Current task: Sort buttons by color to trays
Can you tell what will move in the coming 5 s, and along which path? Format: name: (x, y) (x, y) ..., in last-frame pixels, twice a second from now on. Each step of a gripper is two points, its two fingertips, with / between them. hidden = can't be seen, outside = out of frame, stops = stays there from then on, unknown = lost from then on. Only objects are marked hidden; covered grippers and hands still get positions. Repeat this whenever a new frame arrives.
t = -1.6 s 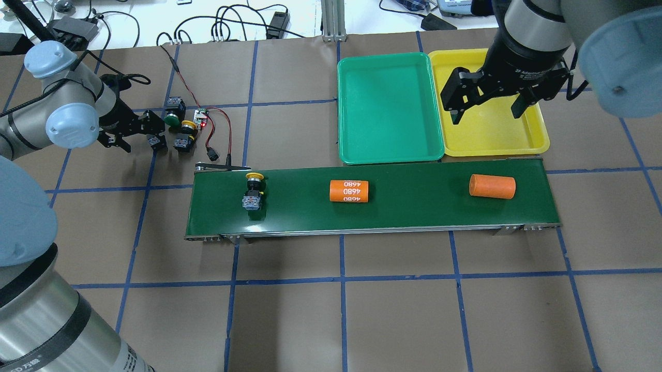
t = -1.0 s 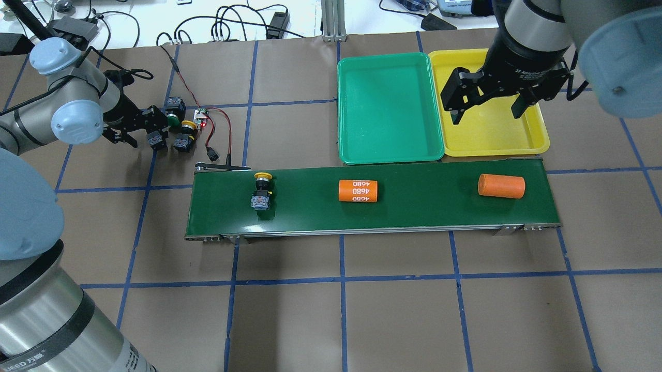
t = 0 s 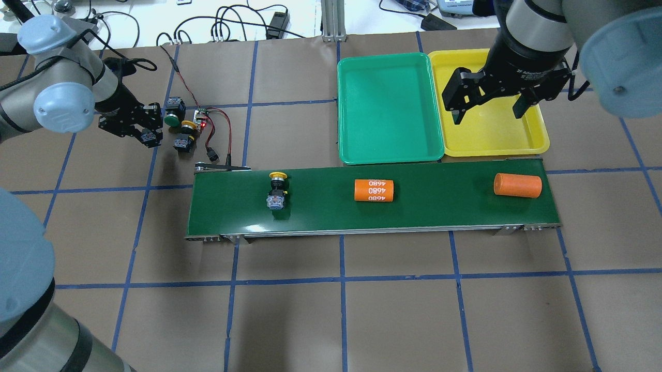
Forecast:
yellow push button: (277, 191) (285, 191) (293, 190) (300, 190) (307, 189) (315, 189) (323, 189) (331, 189) (339, 189) (347, 188) (355, 188)
orange cylinder marked 4680: (373, 190) (382, 190) (390, 190) (398, 190) (405, 189) (413, 189) (421, 189) (429, 188) (437, 188) (446, 188) (454, 187)
plain orange cylinder: (517, 185) (525, 184) (534, 184) (542, 183) (550, 183) (579, 202) (597, 216) stops
green push button: (146, 130) (170, 157) (194, 185) (201, 189) (208, 194) (216, 195) (225, 194) (234, 194) (242, 194) (249, 194) (258, 193)
robot's left gripper: (147, 141)/(162, 138) (168, 163)/(184, 162) (191, 190)/(207, 192) (192, 195)/(208, 198) (191, 198)/(214, 201) (165, 169)/(203, 174) (128, 119)/(165, 120) (130, 85)/(164, 86) (146, 97)/(177, 97) (157, 106)/(185, 105) (165, 112)/(181, 111)
robot's right gripper: (458, 119)/(513, 114) (458, 118)/(513, 113) (471, 115)/(526, 109) (505, 113)/(560, 107) (505, 130)/(560, 123) (493, 132)/(547, 130) (487, 138)/(539, 136) (494, 140)/(537, 123) (495, 130)/(520, 95) (476, 140)/(482, 99) (467, 180)/(466, 143)

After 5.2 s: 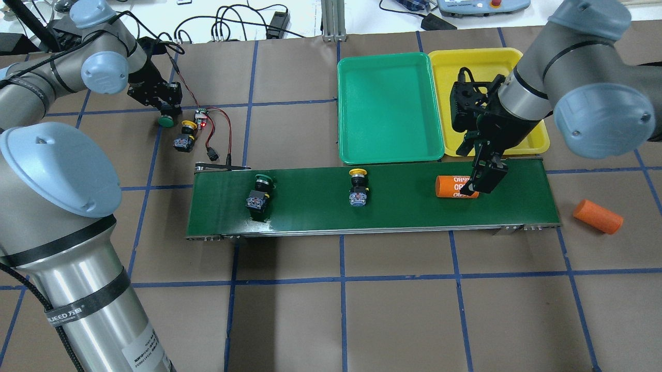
yellow push button: (358, 188) (367, 187) (375, 187) (384, 187) (392, 186) (400, 186) (408, 186) (416, 185) (424, 185) (433, 185) (445, 181)
orange cylinder marked 4680: (457, 187) (465, 187) (475, 186) (483, 186) (492, 185) (501, 185) (509, 185) (517, 184) (526, 184) (535, 183) (543, 182)
green push button: (261, 193) (269, 193) (277, 192) (284, 192) (293, 192) (301, 192) (309, 191) (317, 191) (325, 191) (334, 190) (343, 190)
green push button: (169, 112) (153, 105) (165, 141) (195, 171) (204, 191) (214, 197) (222, 197) (231, 196) (239, 196) (247, 196) (256, 196)
robot's left gripper: (166, 112)/(178, 112) (152, 106)/(166, 105) (165, 141)/(181, 140) (195, 171)/(210, 171) (202, 189)/(218, 189) (185, 185)/(220, 185) (149, 136)/(188, 135) (148, 117)/(182, 117) (162, 131)/(194, 131) (169, 137)/(194, 137) (173, 135)/(188, 135)
robot's right gripper: (464, 190)/(461, 154) (463, 194)/(456, 160) (466, 184)/(464, 152) (452, 177)/(473, 156) (438, 168)/(469, 160) (433, 173)/(464, 170) (434, 173)/(467, 174) (436, 177)/(471, 179) (421, 182)/(458, 184) (421, 185)/(458, 185) (436, 187)/(461, 186)

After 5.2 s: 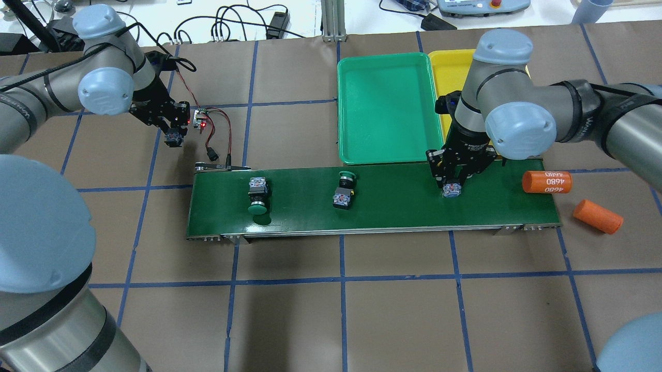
yellow push button: (450, 179) (473, 138) (497, 116) (521, 110) (523, 117) (523, 117) hidden hidden hidden hidden hidden
orange cylinder marked 4680: (546, 182) (568, 192) hidden hidden hidden hidden (593, 196) stops
plain orange cylinder: (598, 217) (604, 223) hidden hidden hidden hidden (601, 243) stops
green push button: (345, 190) (353, 189) (360, 189) (368, 189) (376, 189) (384, 188) (391, 188) (399, 188) (407, 187) (414, 187) (418, 184)
green push button: (259, 195) (266, 195) (273, 195) (281, 195) (288, 195) (296, 194) (304, 194) (311, 194) (319, 193) (327, 193) (335, 193)
yellow push button: (174, 129) (175, 146) (182, 165) (195, 185) (209, 190) (214, 190) (222, 190) (229, 190) (237, 189) (245, 189) (252, 189)
robot's left gripper: (170, 134)/(185, 134) (160, 139)/(177, 138) (182, 173)/(199, 172) (190, 189)/(207, 188) (189, 186)/(217, 185) (159, 153)/(202, 152) (120, 139)/(173, 138) (125, 158)/(178, 156) (132, 162)/(184, 160) stops
robot's right gripper: (442, 183)/(459, 181) (463, 141)/(481, 138) (495, 114)/(511, 109) (518, 111)/(534, 106) (514, 116)/(542, 108) (515, 119)/(549, 109) (513, 142)/(552, 134) (456, 169)/(497, 167) (404, 175)/(445, 176) (399, 183)/(438, 184) (410, 180)/(424, 180)

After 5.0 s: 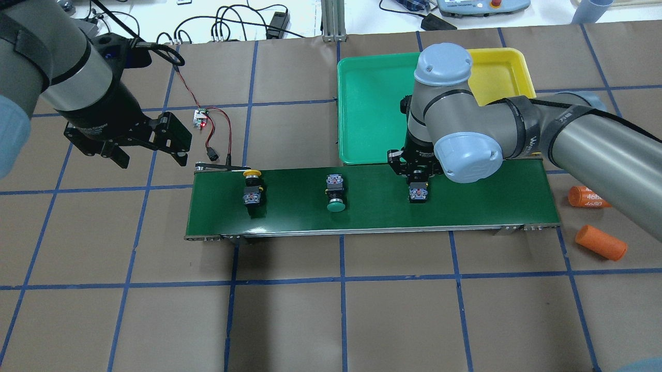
green push button: (418, 184) (418, 145) (419, 117) (421, 118) (423, 119) (423, 120) (423, 120) hidden hidden hidden (423, 120)
green push button: (335, 193) (344, 193) (352, 192) (360, 192) (368, 192) (376, 192) (385, 191) (394, 191) (400, 189) (400, 166) (401, 123)
yellow push button: (252, 189) (260, 189) (268, 188) (276, 188) (284, 187) (293, 187) (301, 187) (308, 186) (317, 186) (325, 186) (333, 185)
robot's right gripper: (410, 179)/(424, 179) (408, 136)/(421, 136) (416, 109)/(429, 107) (418, 110)/(431, 108) (411, 110)/(447, 105) (428, 118)/(467, 112) (421, 164)/(462, 162) (385, 183)/(425, 184) (386, 195)/(418, 195) (393, 176)/(408, 176) (396, 125)/(409, 124)

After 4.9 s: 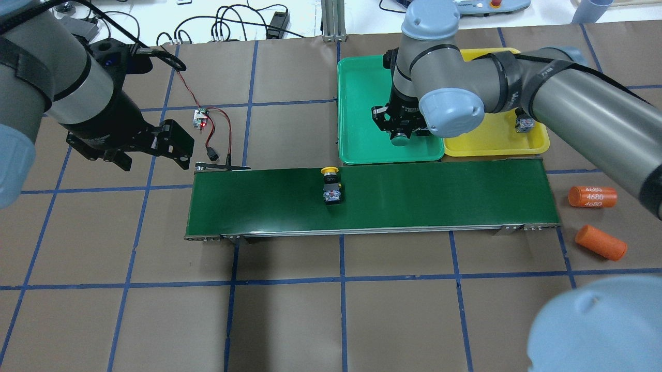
green push button: (399, 128) (407, 110) (406, 116) stops
yellow push button: (331, 185) (339, 185) (348, 184) (357, 184) (365, 184) (373, 183) (381, 183) (387, 184) (392, 184) (397, 185) (400, 183)
robot's left gripper: (133, 166)/(186, 164) (133, 166)/(185, 165) (134, 167)/(186, 165) (136, 173)/(188, 171) (138, 176)/(189, 175) (138, 180)/(190, 179) (139, 180)/(190, 179) (137, 166)/(189, 165) (137, 164)/(188, 162) (138, 167)/(189, 165) (139, 169)/(190, 167)
robot's right gripper: (394, 135)/(407, 135) (402, 116)/(415, 114) (402, 116)/(418, 115) (411, 115)/(438, 112) (445, 139)/(475, 134) (447, 185)/(480, 181) (413, 187)/(446, 188) (390, 186)/(422, 188) (388, 189)/(420, 191) stops

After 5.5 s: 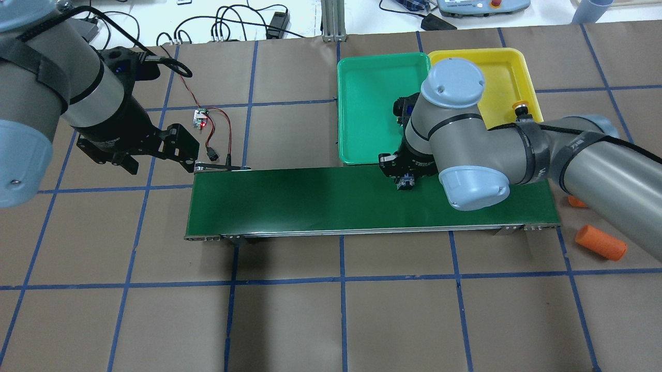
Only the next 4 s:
yellow push button: (403, 173) (443, 123) (483, 111) (495, 113) stops
robot's right gripper: (398, 178)/(412, 178) (437, 128)/(451, 128) (486, 113)/(498, 113) (488, 115)/(507, 113) (489, 102)/(527, 99) (453, 104)/(503, 103) (432, 124)/(486, 121) (438, 107)/(493, 104) (440, 104)/(496, 101)

